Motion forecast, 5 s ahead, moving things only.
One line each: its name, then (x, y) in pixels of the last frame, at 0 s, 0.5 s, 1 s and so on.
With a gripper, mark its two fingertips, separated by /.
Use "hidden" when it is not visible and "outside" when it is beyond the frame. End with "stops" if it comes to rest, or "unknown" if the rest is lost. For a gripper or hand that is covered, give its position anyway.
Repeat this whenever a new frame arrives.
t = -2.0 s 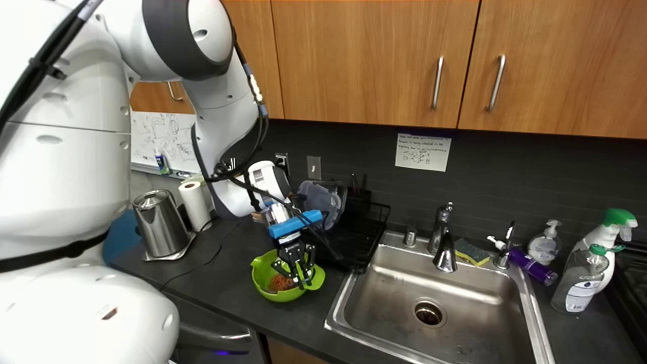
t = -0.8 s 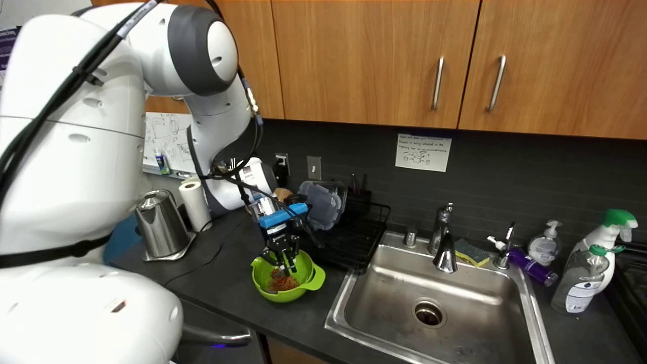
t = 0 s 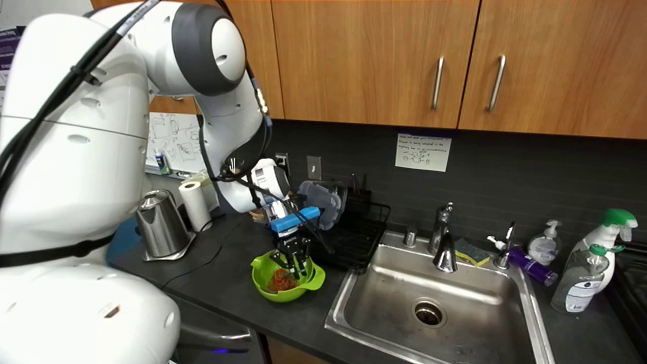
gripper: (304, 275)/(299, 277) (312, 285)/(306, 287) (314, 286)/(308, 289) (314, 286)/(308, 289) (312, 285)/(307, 287) (311, 279)/(305, 282) (306, 276)/(301, 278) (300, 266)/(295, 268) stops

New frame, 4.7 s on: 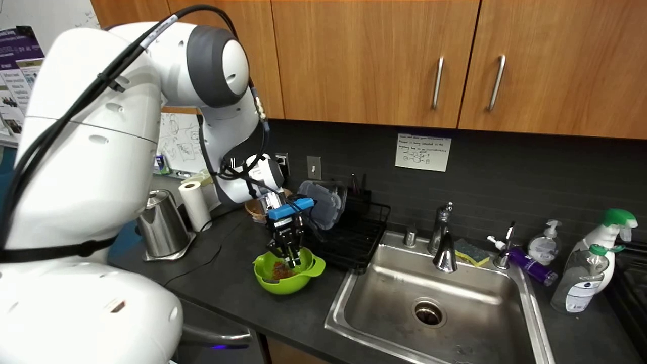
grey spatula: (285, 270) (287, 276) (289, 282) (289, 282) (288, 281) (288, 276) (288, 270) (291, 269) (295, 270) (299, 270) (297, 277)
gripper: (298, 264)/(294, 267) (298, 270)/(293, 272) (304, 282)/(298, 285) (305, 284)/(299, 286) (303, 280)/(297, 283) (303, 271)/(298, 273) (303, 268)/(297, 271) (306, 267)/(300, 270) (314, 268)/(309, 271) (315, 271)/(310, 274) (312, 282)/(306, 284)

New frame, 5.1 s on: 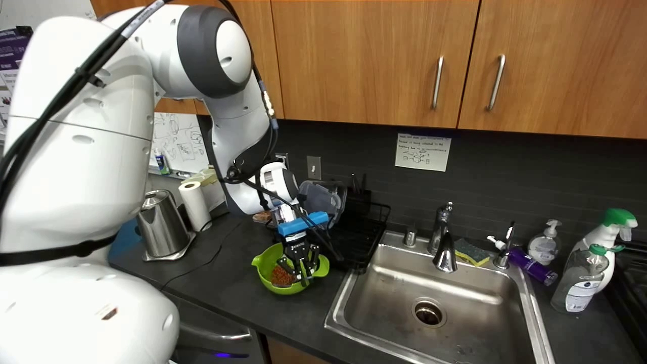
grey spatula: (296, 278) (289, 282) (287, 276) (292, 268) (296, 266) (300, 267) (299, 271) (297, 273) (294, 268) (291, 264) (297, 266)
gripper: (311, 282)/(306, 285) (304, 280)/(299, 283) (302, 273)/(297, 276) (305, 265)/(300, 267) (309, 265)/(304, 267) (315, 267)/(310, 269) (314, 271)/(309, 273) (312, 276)/(307, 278) (304, 271)/(298, 273) (303, 262)/(298, 265) (311, 264)/(306, 266)

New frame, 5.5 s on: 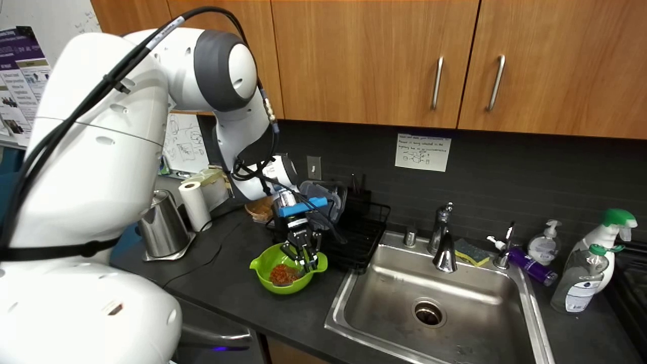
gripper: (315, 269)/(309, 271) (306, 272)/(300, 274) (304, 263)/(299, 266) (308, 267)/(302, 269) (304, 273)/(298, 275) (298, 266)/(293, 269) (303, 265)/(298, 267) (308, 271)/(303, 273) stops

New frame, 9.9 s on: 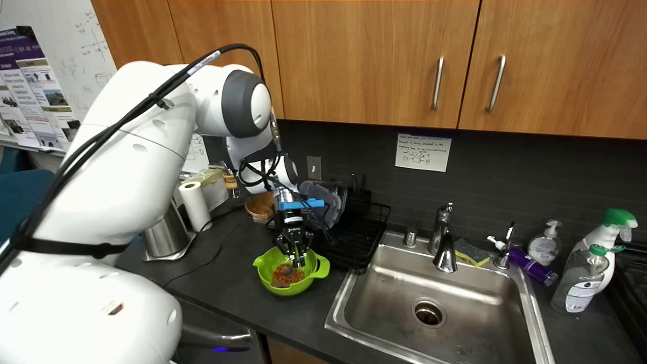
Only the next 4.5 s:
gripper: (303, 266)/(297, 267) (307, 269)/(301, 270) (309, 271)/(303, 272) (310, 276)/(304, 277) (306, 282)/(300, 283) (297, 277)/(291, 277) (301, 272)/(295, 273) (309, 276)/(303, 276) (301, 278)/(295, 279) (296, 268)/(290, 269)

